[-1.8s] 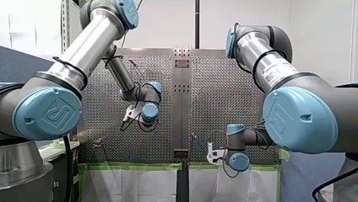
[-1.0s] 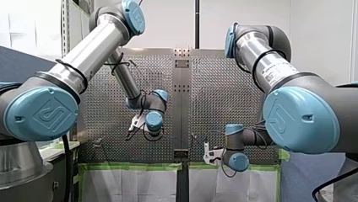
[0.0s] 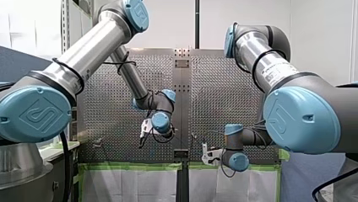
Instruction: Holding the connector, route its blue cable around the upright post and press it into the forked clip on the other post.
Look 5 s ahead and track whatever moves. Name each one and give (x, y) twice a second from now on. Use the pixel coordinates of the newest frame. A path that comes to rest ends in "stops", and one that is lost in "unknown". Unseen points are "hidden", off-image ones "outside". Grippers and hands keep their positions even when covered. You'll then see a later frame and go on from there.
robot's left gripper: (169, 133) (173, 133) (174, 142) (173, 149) (173, 147) (172, 146) (170, 145) (172, 145) (173, 145) (176, 145) (178, 146)

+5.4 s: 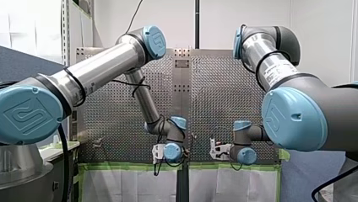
robot's left gripper: (180, 151) (182, 148) (183, 147) (184, 145) (184, 144) (187, 141) stops
robot's right gripper: (220, 147) (222, 146) (225, 144) (225, 145) (225, 137) (225, 137) (227, 137) (226, 137) stops

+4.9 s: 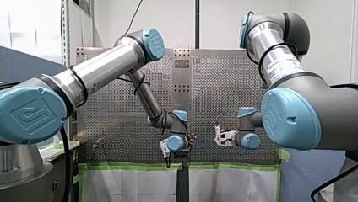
robot's left gripper: (187, 141) (186, 139) (185, 137) (185, 137) (184, 140) (187, 138) (188, 139) (191, 138) (191, 138) (191, 138) (189, 131)

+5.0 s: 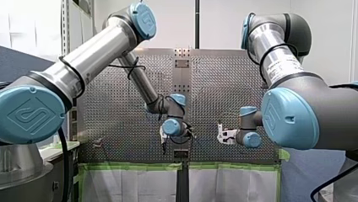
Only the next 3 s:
blue cable with connector: (167, 141) (167, 141) (167, 141) (167, 141) (167, 141) (167, 141) (160, 136)
robot's left gripper: (189, 131) (185, 122) (181, 114) (177, 109) (169, 101) (160, 104) (158, 108)
robot's right gripper: (228, 133) (228, 133) (228, 133) (228, 133) (228, 133) (228, 133) (235, 131)

